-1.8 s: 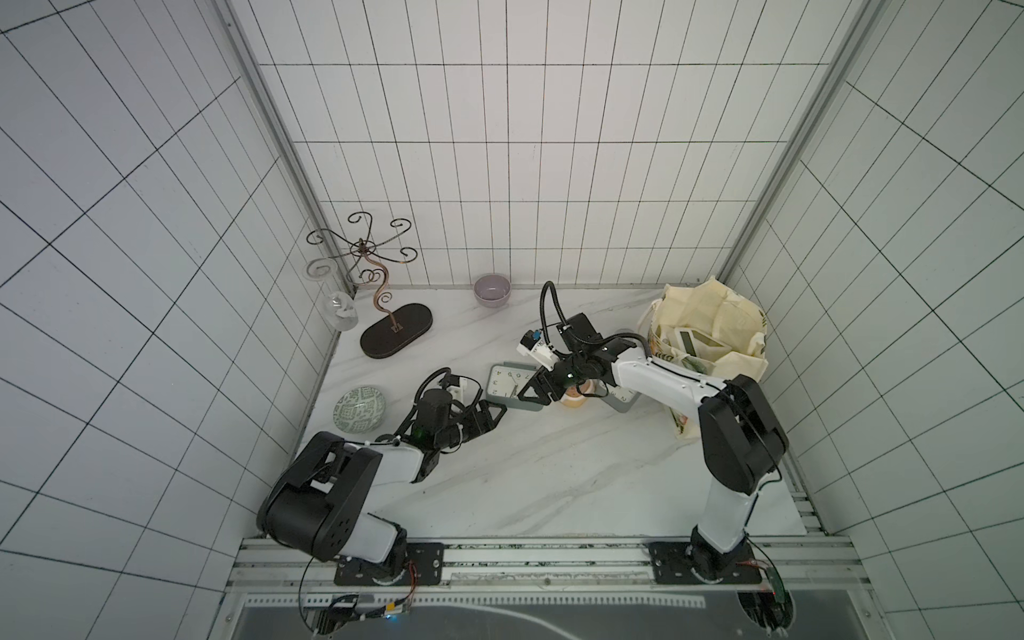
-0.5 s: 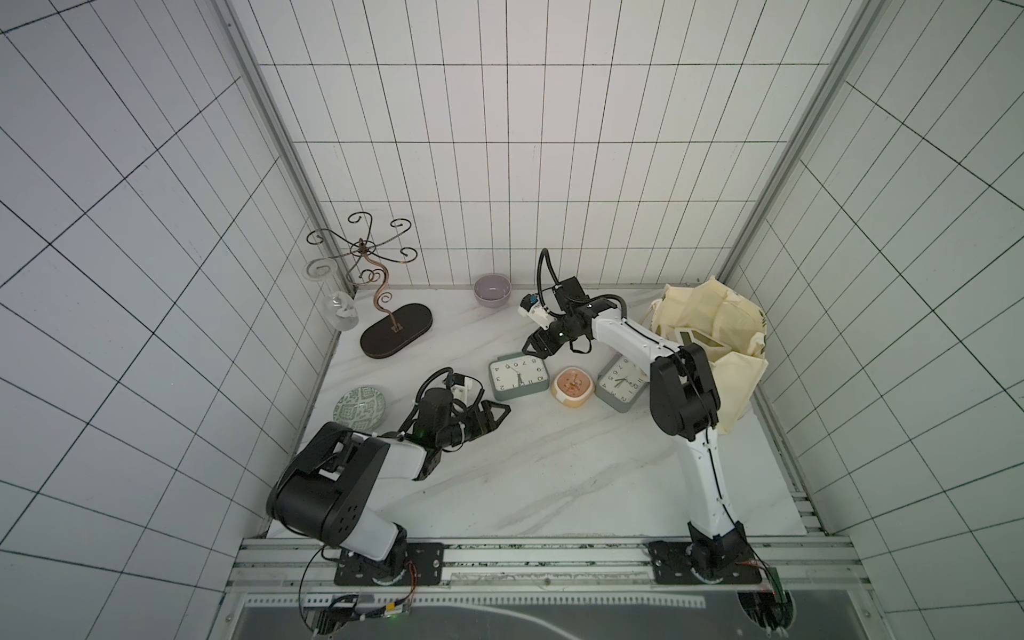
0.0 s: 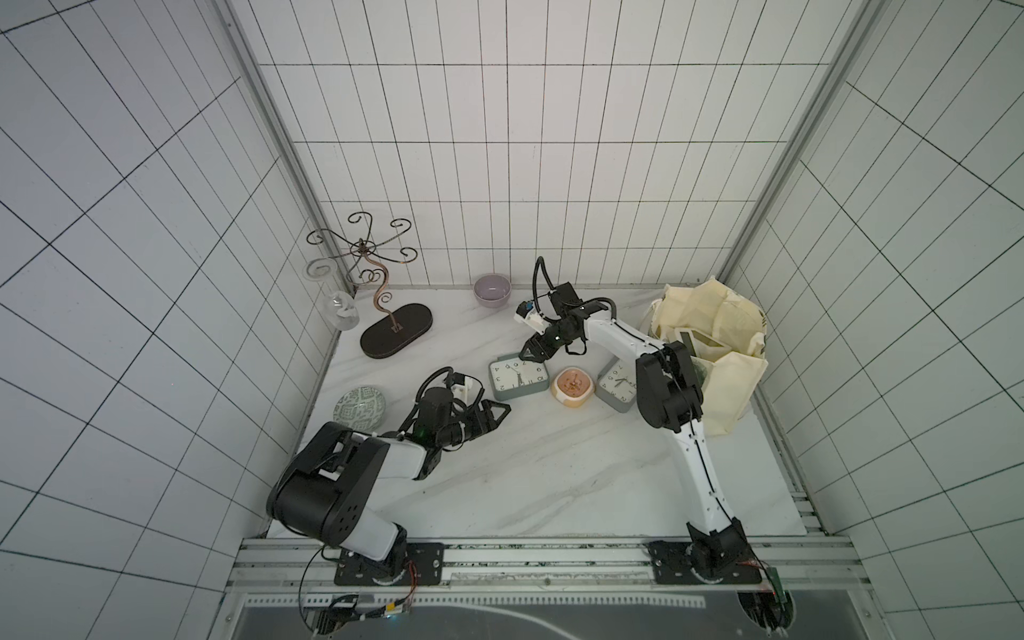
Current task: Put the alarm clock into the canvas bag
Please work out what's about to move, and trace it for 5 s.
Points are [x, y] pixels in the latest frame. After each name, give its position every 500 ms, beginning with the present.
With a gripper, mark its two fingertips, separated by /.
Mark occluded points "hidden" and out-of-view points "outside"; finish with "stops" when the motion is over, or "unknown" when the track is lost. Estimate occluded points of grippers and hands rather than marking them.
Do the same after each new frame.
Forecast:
green rectangular alarm clock: [518, 376] [512, 395] [510, 399] stops
robot's left gripper: [493, 417]/[509, 409] [492, 414]/[508, 405] [484, 409]/[499, 402] [484, 408]/[498, 402] [484, 408]/[497, 402] [486, 408]/[494, 404] [488, 405]/[492, 403] [486, 410]/[490, 409] [480, 388]/[486, 387] [460, 392]/[480, 388] [448, 397]/[475, 392]
robot's right gripper: [521, 357]/[531, 347] [528, 388]/[537, 379] [518, 398]/[527, 393] [520, 389]/[530, 385] [520, 379]/[531, 375] [515, 384]/[522, 382] [507, 375]/[512, 374] [490, 396]/[495, 393] [500, 378]/[520, 366] [501, 414]/[529, 398] [491, 407]/[510, 396]

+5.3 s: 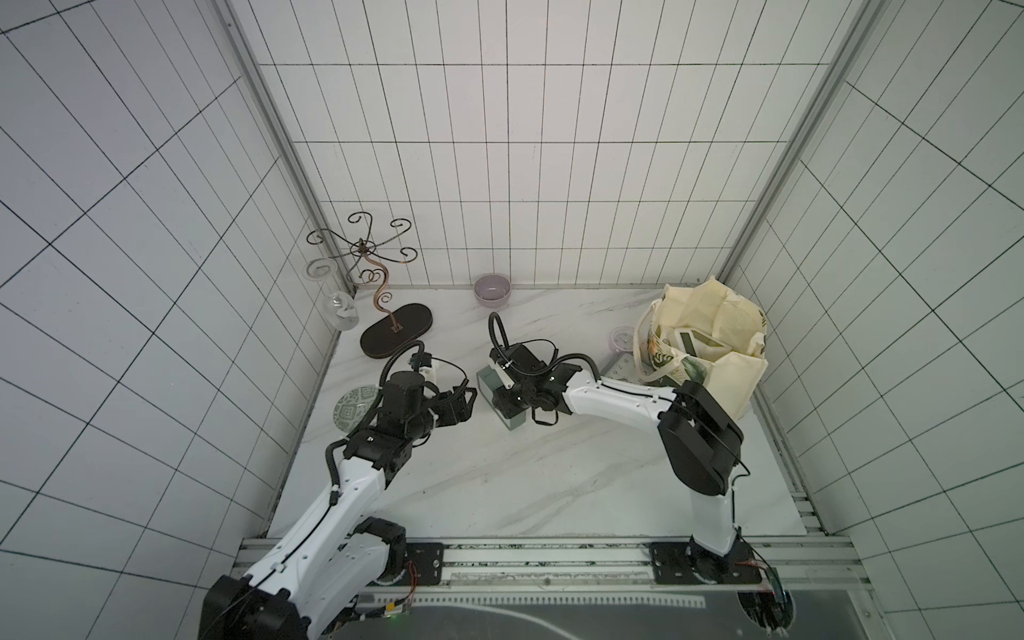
green rectangular alarm clock: [501, 397] [558, 330] [686, 274] [688, 306] [684, 325] [685, 335] stops
robot's left gripper: [448, 397]/[475, 392] [469, 386]/[495, 385] [524, 369]/[547, 379] [524, 376]/[547, 386] [524, 380]/[547, 389] [565, 350]/[591, 358] [615, 331]/[640, 335] [644, 325]/[665, 326] [654, 331]/[673, 331] [669, 328]/[670, 328] [670, 323]/[670, 323]
robot's right gripper: [494, 404]/[508, 397] [520, 349]/[536, 342] [673, 280]/[693, 283] [684, 305]/[700, 311] [672, 319]/[695, 330] [724, 287]/[767, 303] [768, 293]/[810, 316] [760, 320]/[790, 337] [753, 329]/[770, 339] [760, 332]/[761, 333] [759, 333]/[761, 334]

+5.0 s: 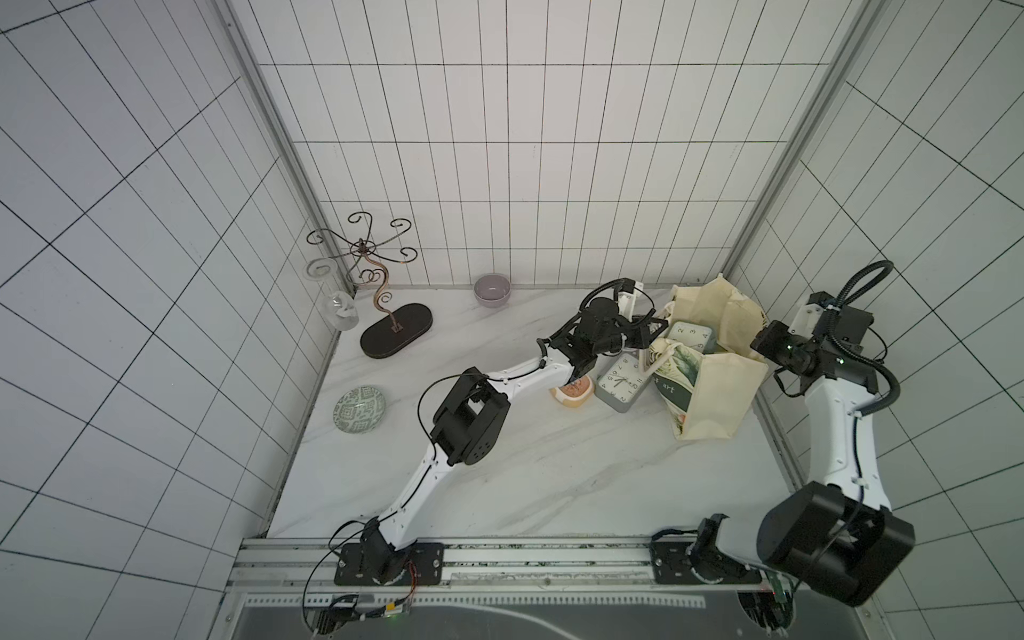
green rectangular alarm clock: [690, 341] [667, 294] [579, 261] [483, 326] [470, 354] [470, 354] hidden hidden hidden [470, 354] [470, 354]
cream canvas bag: [707, 357] [680, 309] [582, 274] [488, 342] [475, 363] stops
small lilac round alarm clock: hidden [624, 341] [624, 341] hidden hidden [624, 341] [624, 341] [624, 341] [624, 341] [624, 341] [623, 319]
robot's left gripper: [670, 323]/[670, 323] [648, 275]/[649, 275] [535, 226]/[536, 226] [440, 308]/[440, 308] [401, 318]/[419, 310] [448, 295]/[474, 297] [509, 337]/[535, 346] [517, 347]/[543, 359] [516, 344]/[546, 358] [500, 346]/[533, 358] [427, 338]/[464, 334]
robot's right gripper: [759, 333]/[761, 334] [732, 284]/[733, 285] [628, 261]/[629, 261] [533, 309]/[534, 309] [533, 316]/[567, 306] [634, 325]/[667, 332] [632, 354]/[666, 364] [610, 337]/[644, 341] [610, 336]/[643, 339] [612, 339]/[640, 340] [612, 319]/[641, 319]

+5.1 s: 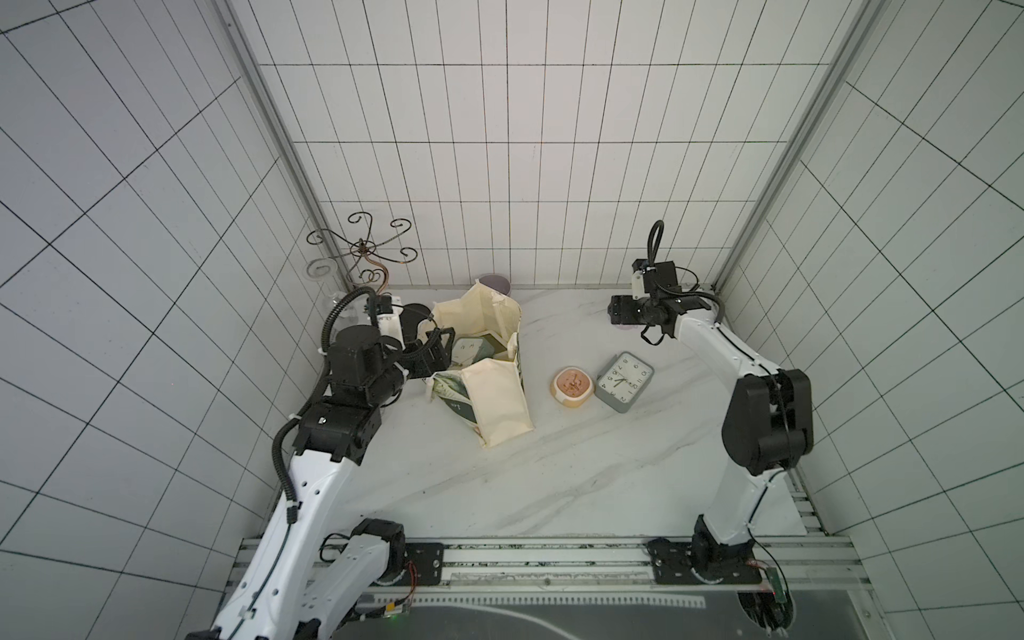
small lilac round alarm clock: [622, 315] [530, 299] [468, 316] [473, 320] hidden hidden hidden [486, 322] hidden hidden [485, 322]
robot's left gripper: [414, 338]/[453, 331] [383, 362]/[415, 348] [406, 363]/[429, 353] [430, 353]/[431, 353] [431, 353]/[432, 353] [429, 353]/[431, 353] [420, 356]/[440, 350] [418, 337]/[445, 333] [499, 325]/[530, 332] [589, 337]/[618, 349] [581, 340]/[607, 347]
robot's right gripper: [610, 309]/[640, 309] [521, 306]/[547, 289] [459, 324]/[482, 303] [465, 328]/[490, 309] [479, 327]/[511, 308] [507, 292]/[543, 270] [580, 331]/[613, 323] [581, 350]/[611, 346] [637, 361]/[671, 371] [628, 361]/[653, 376] [613, 357]/[631, 369]

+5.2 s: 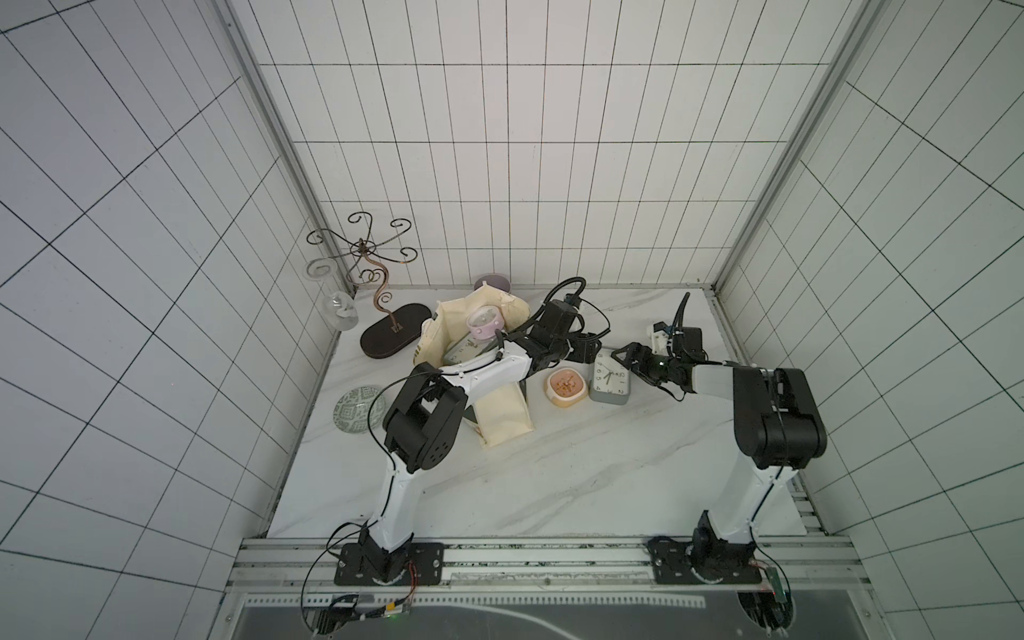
robot's left gripper: [577, 342]/[602, 346] [590, 347]/[612, 349] [585, 339]/[612, 345] [592, 337]/[616, 343] [589, 354]/[605, 357] [590, 362]/[604, 364] [592, 365]/[606, 367] [596, 368]/[608, 369] [608, 367]/[622, 369] [626, 353]/[641, 355] [634, 352]/[652, 356]
robot's right gripper: [612, 354]/[629, 366] [618, 349]/[637, 360] [619, 351]/[639, 362] [619, 354]/[639, 365] [622, 360]/[635, 369] [623, 361]/[633, 369] [626, 368]/[632, 373] [627, 367]/[631, 370] [633, 362]/[638, 366] [632, 363]/[637, 367] [641, 362]/[652, 371]

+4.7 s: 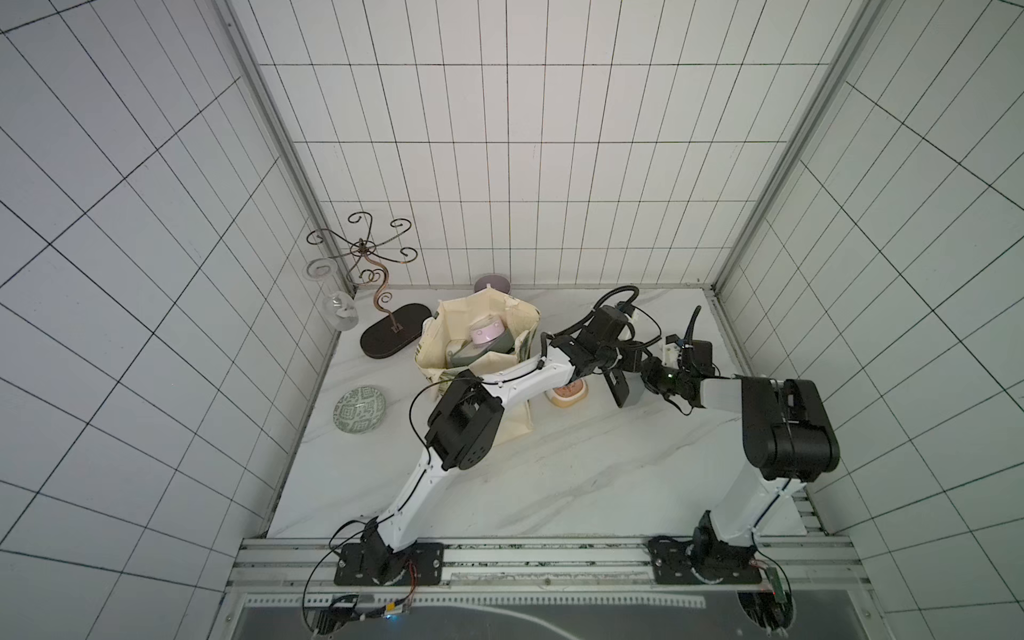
grey square alarm clock: [621, 376] [621, 376] [621, 376] [620, 375] [620, 372] [596, 346] [529, 308] [479, 306] [465, 319] [463, 324] [462, 328]
robot's left gripper: [637, 354]/[653, 357] [627, 345]/[649, 352] [560, 300]/[595, 313] [422, 339]/[459, 337] [405, 357]/[441, 351] [407, 356]/[425, 352] [425, 353]/[428, 353] stops
robot's right gripper: [628, 368]/[633, 373] [657, 339]/[676, 349] [620, 365]/[649, 367] [610, 380]/[634, 379] [613, 375]/[627, 374] [607, 325]/[623, 321] [534, 308]/[546, 292] [497, 322]/[504, 302] [479, 326]/[482, 306] [482, 332]/[482, 313] [484, 333]/[483, 314]

